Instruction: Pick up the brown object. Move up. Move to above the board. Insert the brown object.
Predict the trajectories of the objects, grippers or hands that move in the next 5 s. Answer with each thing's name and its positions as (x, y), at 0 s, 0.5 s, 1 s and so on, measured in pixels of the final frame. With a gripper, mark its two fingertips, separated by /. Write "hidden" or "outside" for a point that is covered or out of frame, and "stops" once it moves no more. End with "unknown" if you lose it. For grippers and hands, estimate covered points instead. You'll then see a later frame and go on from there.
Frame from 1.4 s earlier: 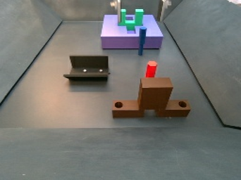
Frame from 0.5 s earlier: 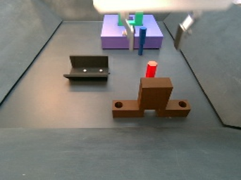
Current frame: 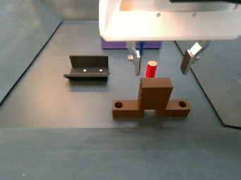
brown T-shaped block: (153, 100) (153, 100) (153, 100) (153, 100) (153, 100) (152, 100) (151, 101) (151, 101) (150, 102) (155, 80) (162, 44)
gripper: (137, 71)/(180, 71) (138, 78)/(180, 77) (137, 82)/(177, 82) (132, 88)/(171, 86) (131, 91)/(169, 90) (131, 91)/(170, 90) (140, 88)/(157, 87) (141, 90)/(158, 90) (142, 93)/(160, 93) (144, 79)/(164, 78) (155, 18)/(182, 17)

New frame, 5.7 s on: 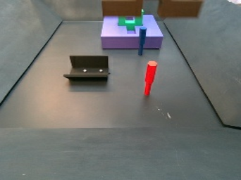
brown T-shaped block: (154, 0) hidden hidden hidden hidden hidden hidden hidden hidden (133, 1) (131, 4)

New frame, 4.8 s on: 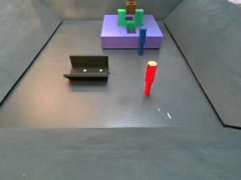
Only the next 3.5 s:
brown T-shaped block: (131, 2) (132, 6) (131, 11) (130, 14) (130, 17) (131, 18) stops
gripper: outside outside outside outside/(129, 1) (129, 1)/(129, 4) (128, 3)/(128, 5) (128, 3)/(128, 5) (126, 6)/(126, 9)

